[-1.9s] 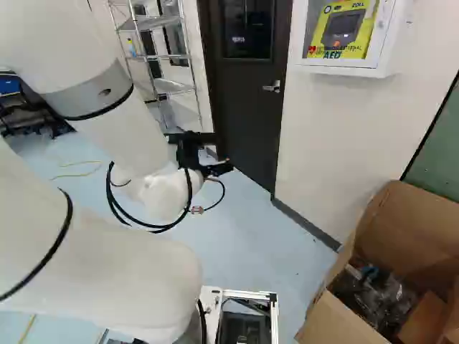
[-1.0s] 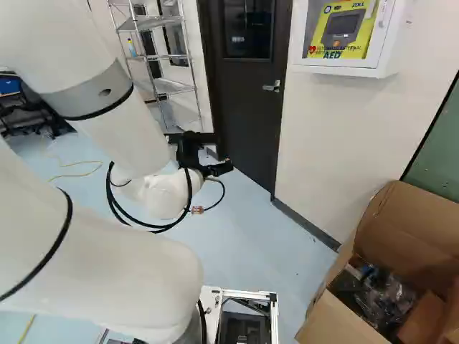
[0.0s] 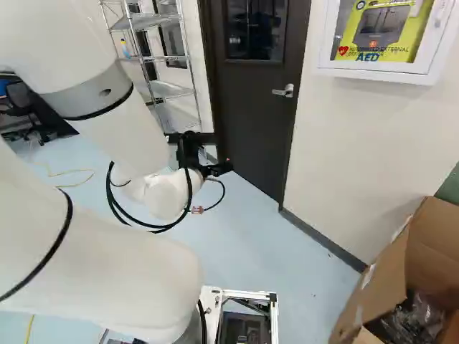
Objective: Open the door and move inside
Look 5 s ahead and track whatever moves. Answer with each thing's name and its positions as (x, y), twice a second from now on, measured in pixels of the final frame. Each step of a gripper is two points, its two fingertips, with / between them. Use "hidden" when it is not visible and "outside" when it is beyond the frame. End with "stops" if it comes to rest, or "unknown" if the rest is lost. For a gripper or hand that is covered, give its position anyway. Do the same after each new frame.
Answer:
dark door with window and lever handle: (255, 87) (252, 89) (241, 92) (225, 95) (209, 98) (191, 102) (177, 106) (169, 109) (170, 110) stops

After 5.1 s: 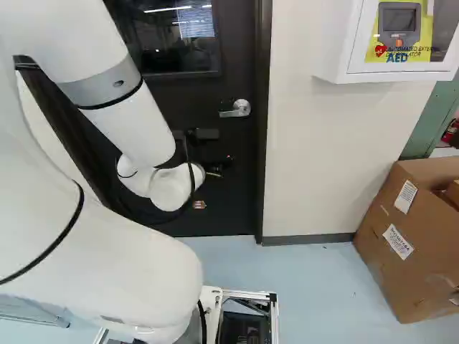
black two-finger gripper: (175, 156)/(229, 156) (176, 150)/(229, 150) (175, 140)/(229, 141) (174, 130)/(229, 131) (173, 120)/(229, 120) (173, 109)/(228, 109) (174, 99)/(228, 99) (177, 97)/(229, 96) (181, 100)/(230, 99) (184, 107)/(231, 106) (186, 115)/(231, 115)

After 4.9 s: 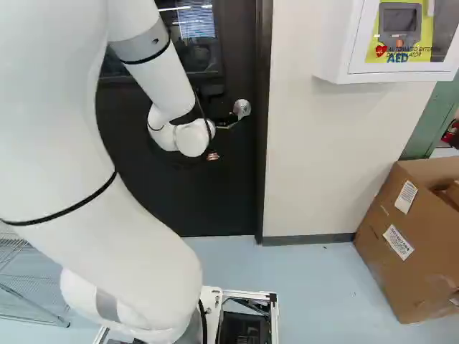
black two-finger gripper: (186, 113)/(231, 113) (188, 121)/(232, 121) (191, 127)/(233, 128) (194, 128)/(233, 129) (197, 128)/(234, 129) (200, 126)/(235, 127) (203, 124)/(236, 125) (205, 122)/(236, 123) (208, 120)/(237, 121) (211, 120)/(238, 120) (213, 119)/(239, 120)

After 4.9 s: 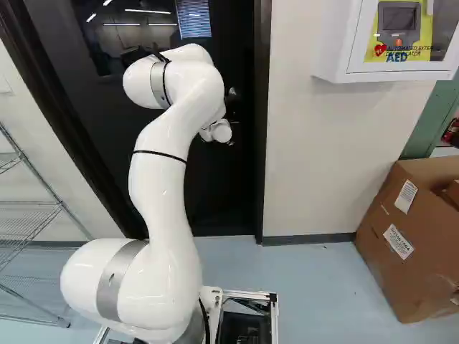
black two-finger gripper: (213, 119)/(239, 120) (212, 119)/(238, 120) (209, 119)/(236, 120) (203, 119)/(232, 120) (197, 119)/(226, 120) (192, 119)/(221, 120) (187, 119)/(215, 120) (186, 118)/(213, 119) (186, 118)/(212, 119) (185, 118)/(211, 119) (182, 119)/(210, 120)

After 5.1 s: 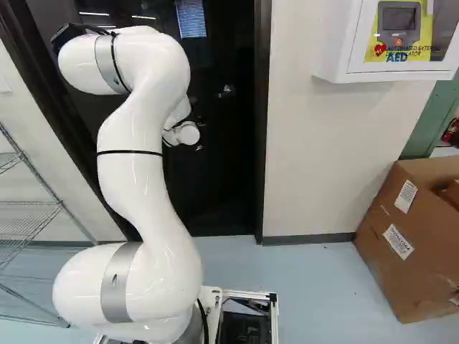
dark door with window and lever handle: (166, 101) (166, 101) (166, 101) (166, 101) (166, 101) (166, 101) (166, 101) (169, 102) (167, 104) (161, 107) (146, 112)
black two-finger gripper: (181, 120)/(210, 120) (181, 121)/(212, 122) (181, 123)/(214, 124) (180, 126)/(216, 127) (180, 130)/(219, 131) (178, 135)/(221, 136) (176, 140)/(223, 141) stops

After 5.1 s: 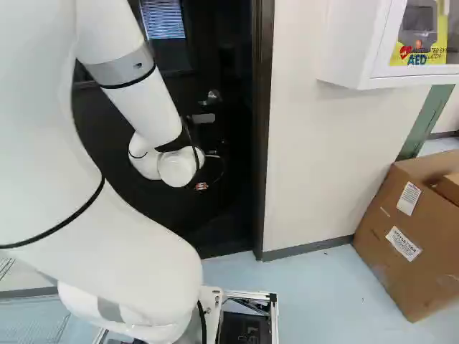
dark door with window and lever handle: (142, 113) (135, 116) (140, 120) (135, 125) (125, 129) (125, 129) (125, 129) (125, 129) (123, 128) (119, 128) (113, 128)
black two-finger gripper: (176, 142)/(223, 143) (176, 142)/(223, 143) (176, 142)/(223, 143) (176, 142)/(223, 143) (176, 142)/(223, 143) (176, 141)/(222, 142) (176, 140)/(221, 140) (174, 138)/(218, 138) (171, 136)/(213, 136) (167, 134)/(207, 133) (161, 132)/(201, 131)

